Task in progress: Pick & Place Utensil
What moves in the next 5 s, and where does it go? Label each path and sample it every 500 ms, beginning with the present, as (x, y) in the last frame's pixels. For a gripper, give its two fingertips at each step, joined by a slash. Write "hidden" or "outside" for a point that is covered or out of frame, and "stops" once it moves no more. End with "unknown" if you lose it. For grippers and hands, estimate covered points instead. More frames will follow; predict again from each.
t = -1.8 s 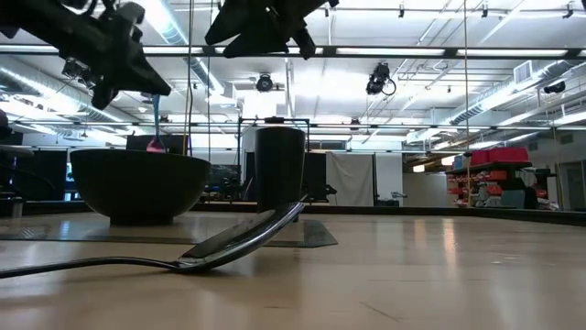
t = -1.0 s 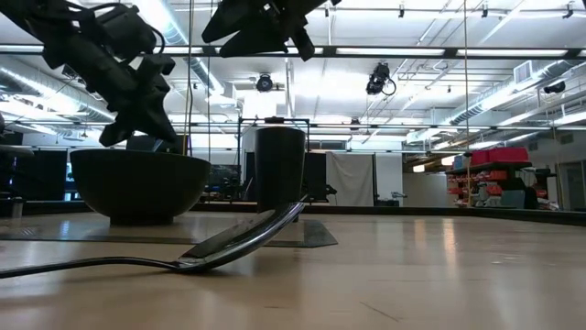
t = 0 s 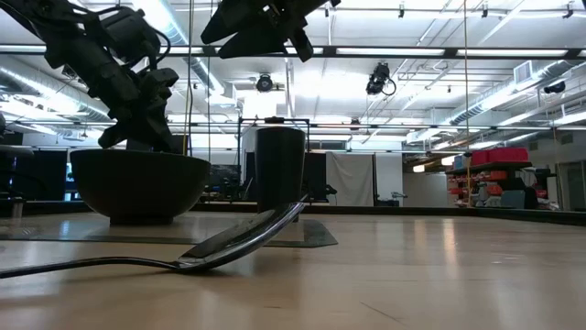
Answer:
metal spoon: (151, 255) (151, 255) (151, 255) (151, 255) (149, 254) (145, 253) (155, 195) (176, 99) (185, 75) (190, 73) (191, 72)
robot's left gripper: (172, 150)/(175, 148) (172, 149)/(175, 146) (169, 111)/(179, 98) (166, 85)/(173, 69) (165, 74)/(171, 55) (174, 70)/(177, 50) (168, 49)/(170, 31) (145, 54)/(149, 33) (152, 72)/(158, 48) (163, 70)/(168, 50) (167, 56)/(167, 54)
robot's right gripper: (205, 41)/(220, 54) (198, 30)/(211, 44) (160, 2)/(168, 24) (85, 98)/(94, 115) (142, 257)/(140, 243) (134, 283)/(134, 279) (141, 137)/(142, 137) (189, 89)/(191, 89) (193, 86)/(194, 86) (194, 78)/(196, 78) (197, 80)/(199, 80)

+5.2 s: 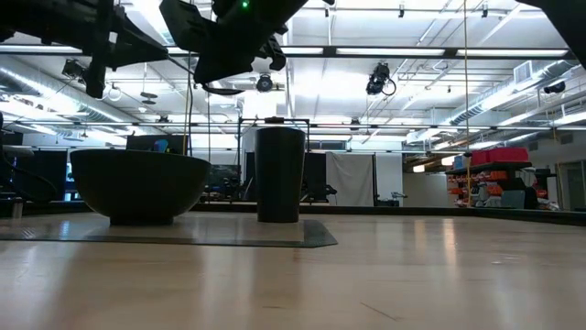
metal spoon: (190, 72) (189, 73) (187, 86) (153, 87) (139, 123) (136, 140) (133, 149) (131, 159) (128, 165) stops
robot's left gripper: (167, 55)/(168, 51) (165, 62)/(169, 49) (168, 55)/(168, 53) (153, 39)/(153, 38) (148, 91)/(148, 90) (143, 116)/(144, 116) (141, 123)/(144, 118) (135, 131)/(143, 119) (127, 143)/(136, 131) (107, 120)/(115, 107) (80, 88)/(72, 54)
robot's right gripper: (197, 79)/(199, 79) (192, 77)/(194, 77) (190, 77)/(194, 78) (171, 48)/(194, 55) (169, 50)/(192, 57) (170, 54)/(193, 60) (169, 55)/(192, 61) (170, 56)/(192, 62) (170, 57)/(193, 63) (171, 59)/(193, 64) (182, 73)/(202, 76)

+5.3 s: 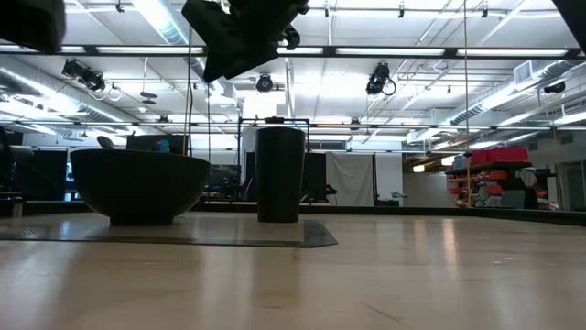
pink straw: hidden hidden (1, 236) (9, 203) (29, 118) (117, 45) (227, 41) (276, 57) (289, 94) (292, 114) (300, 140)
robot's left gripper: outside outside outside outside (24, 120)/(15, 117) outside outside outside (299, 34)/(299, 34) (303, 55)/(304, 54) (288, 58)/(295, 52)
robot's right gripper: (207, 79)/(225, 76) (207, 80)/(226, 77) (203, 79)/(221, 78) (204, 68)/(221, 68) (248, 53)/(261, 54) (277, 104)/(288, 101) (296, 107)/(304, 105) (311, 150)/(317, 145) (314, 155)/(319, 152) (316, 157)/(320, 154) (334, 138)/(337, 138)

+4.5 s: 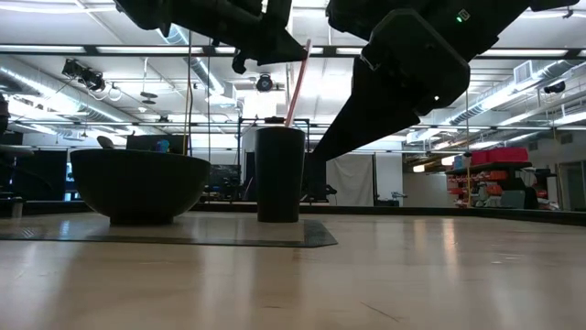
pink straw: (291, 113) (300, 139) stops
robot's left gripper: (304, 54)/(304, 54) (292, 62)/(299, 56) (201, 15)/(202, 7) (185, 43)/(186, 37) (194, 46)/(194, 40) (205, 30)/(205, 23) (188, 59)/(187, 52) (156, 51)/(152, 44) (152, 47)/(145, 38) (147, 77)/(138, 71) (148, 79)/(140, 68)
robot's right gripper: (316, 157)/(320, 154) (332, 149)/(334, 147) (347, 36)/(348, 52) outside/(405, 11) outside (471, 28)/(471, 28) (467, 41)/(467, 41) (462, 63)/(461, 65) stops

